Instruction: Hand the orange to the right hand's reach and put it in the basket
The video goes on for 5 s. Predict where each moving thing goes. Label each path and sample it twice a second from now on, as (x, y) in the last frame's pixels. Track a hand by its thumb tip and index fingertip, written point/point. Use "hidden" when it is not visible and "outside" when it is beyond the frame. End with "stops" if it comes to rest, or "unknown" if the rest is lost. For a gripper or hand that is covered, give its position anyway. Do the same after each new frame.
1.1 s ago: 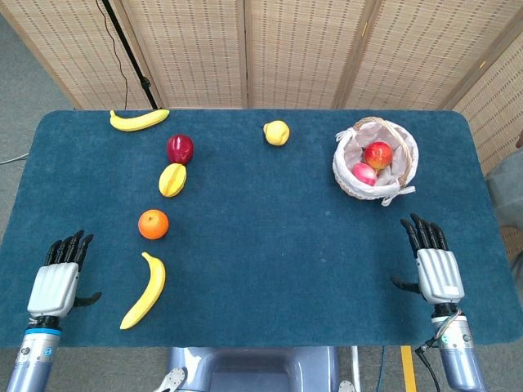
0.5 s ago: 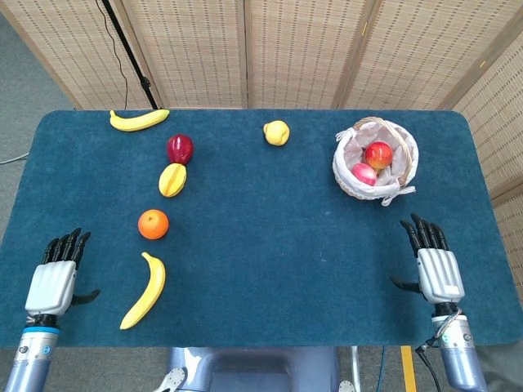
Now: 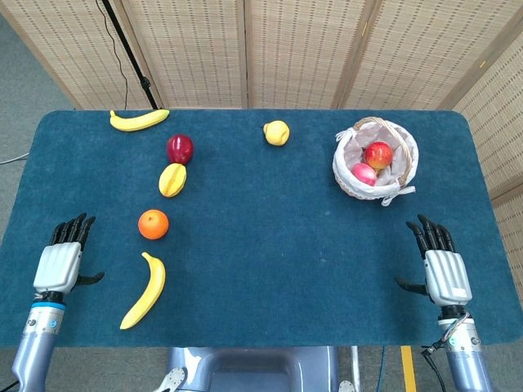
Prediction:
orange: (153, 224) (153, 224) (151, 228) (150, 233) (145, 231) (201, 231) (253, 239) (274, 239) (273, 241) stops
left robot hand: (103, 274)/(94, 217) (135, 251)/(130, 197) (150, 249)/(147, 205) (157, 248)/(157, 216) (155, 247)/(152, 215) (207, 249)/(211, 214) (255, 257)/(264, 223) (274, 256)/(285, 220) (259, 257)/(279, 204) (211, 259)/(225, 202) (128, 276)/(124, 215)
right robot hand: (396, 278)/(407, 222) (397, 279)/(408, 223) (399, 279)/(411, 223) (401, 278)/(415, 223) (400, 281)/(413, 225) (391, 285)/(400, 229) (390, 290)/(398, 233) (392, 289)/(401, 233) (391, 288)/(400, 232) (390, 285)/(403, 225) (363, 289)/(366, 231)

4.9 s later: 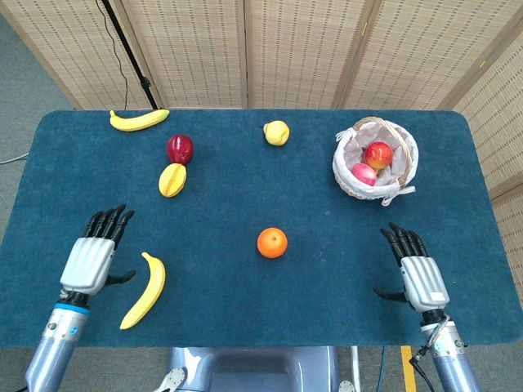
orange: (271, 243) (271, 243) (271, 243) (272, 245) (277, 250) (292, 235) (310, 196) (330, 168) (360, 153) (379, 151) (363, 149)
left robot hand: (134, 273)/(132, 212) (103, 288)/(92, 229) (92, 286)/(78, 226) (88, 286)/(72, 226) (91, 287)/(76, 227) (95, 289)/(81, 228) (98, 289)/(86, 230) (100, 290)/(90, 230) stops
right robot hand: (374, 288)/(382, 229) (318, 294)/(306, 236) (283, 285)/(265, 231) (267, 275)/(252, 233) (265, 270)/(259, 243) (276, 250)/(274, 226) (292, 210)/(292, 187) (316, 184)/(310, 158) (347, 169)/(340, 139) (367, 167)/(366, 133) (369, 167)/(364, 134)

